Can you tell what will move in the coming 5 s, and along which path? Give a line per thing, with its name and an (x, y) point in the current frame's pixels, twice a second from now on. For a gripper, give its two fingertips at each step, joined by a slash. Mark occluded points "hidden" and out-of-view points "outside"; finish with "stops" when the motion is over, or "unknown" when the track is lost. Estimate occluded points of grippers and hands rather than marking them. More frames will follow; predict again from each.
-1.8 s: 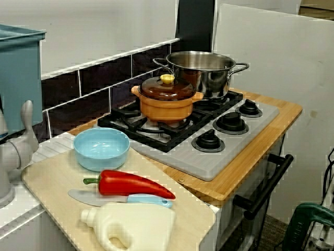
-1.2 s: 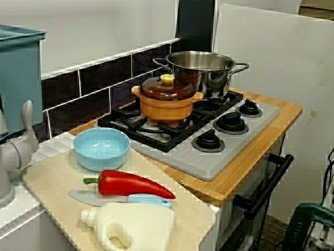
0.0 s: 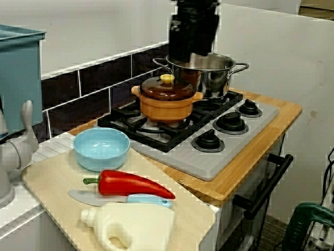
black robot gripper: (178, 61)/(201, 54) (131, 83)/(159, 72) (106, 106)/(136, 94) (111, 126)/(138, 113) (114, 142)/(137, 125) (117, 158)/(137, 137) (115, 174)/(132, 149) (104, 190)/(121, 160) (99, 203)/(115, 170) (98, 212)/(113, 178) (84, 224)/(100, 188)

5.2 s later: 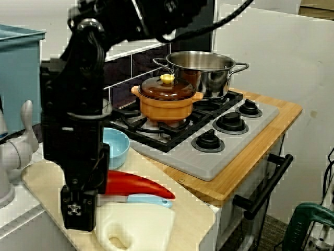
white plastic jug: (132, 229) (133, 229) (135, 229) (138, 229) stops
black robot gripper: (79, 229)/(95, 192) (83, 232)/(96, 196) (85, 236)/(97, 199) (85, 239)/(96, 202) (84, 239)/(96, 201) (84, 237)/(96, 200) (83, 235)/(96, 199) (86, 228)/(100, 192) (91, 218)/(106, 180) (100, 207)/(119, 173) (117, 201)/(141, 172)

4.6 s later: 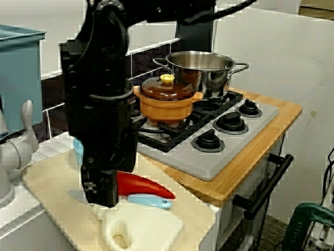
knife with blue handle: (121, 199) (121, 199) (121, 199) (121, 199) (121, 199) (121, 199) (120, 202) (118, 206) stops
white plastic jug: (139, 229) (139, 229) (139, 229) (139, 229) (139, 229) (139, 229) (139, 229) (140, 229) (136, 231) (127, 235) (125, 233)
black robot gripper: (101, 205)/(122, 171) (121, 200)/(146, 172) (141, 195)/(170, 173) (157, 192)/(189, 176) (154, 198)/(185, 185) (151, 203)/(181, 194) (144, 211)/(174, 201) (136, 219)/(166, 207) (122, 228)/(154, 212) (100, 239)/(136, 213) (94, 236)/(129, 208)

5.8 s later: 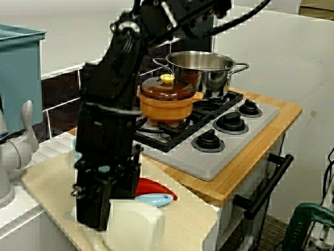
white plastic jug: (125, 227) (128, 228) (131, 230) stops
black robot gripper: (91, 227)/(123, 198) (88, 209)/(118, 187) (84, 191)/(112, 176) (88, 178)/(117, 163) (101, 168)/(129, 149) (117, 157)/(140, 137) (129, 152)/(144, 130) (133, 156)/(138, 133) (137, 159)/(131, 135) (138, 164)/(125, 138) (131, 172)/(123, 146)

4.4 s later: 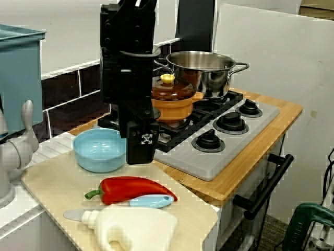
red chili pepper: (131, 189) (131, 189) (131, 189) (131, 189) (131, 190) (131, 191) (134, 178) (137, 162) (143, 138) (154, 105) (168, 83)
black robot gripper: (140, 162)/(126, 137) (133, 170)/(123, 144) (128, 184)/(119, 157) (125, 195)/(116, 169) (128, 196)/(120, 175) (131, 197)/(125, 181) (134, 185)/(128, 170) (136, 168)/(130, 154) (142, 144)/(136, 132) (152, 109)/(148, 98) (166, 86)/(162, 76)

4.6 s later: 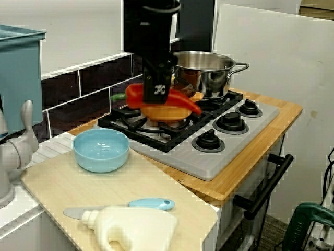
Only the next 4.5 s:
red chili pepper: (157, 98) (171, 79) (185, 60) (194, 53) (199, 54) (204, 54) hidden hidden hidden hidden
black robot gripper: (154, 102)/(150, 92) (169, 82)/(165, 73) (183, 62)/(179, 54) (192, 55)/(189, 47) (197, 55)/(195, 47) (202, 55)/(200, 48) (200, 54)/(203, 48) stops

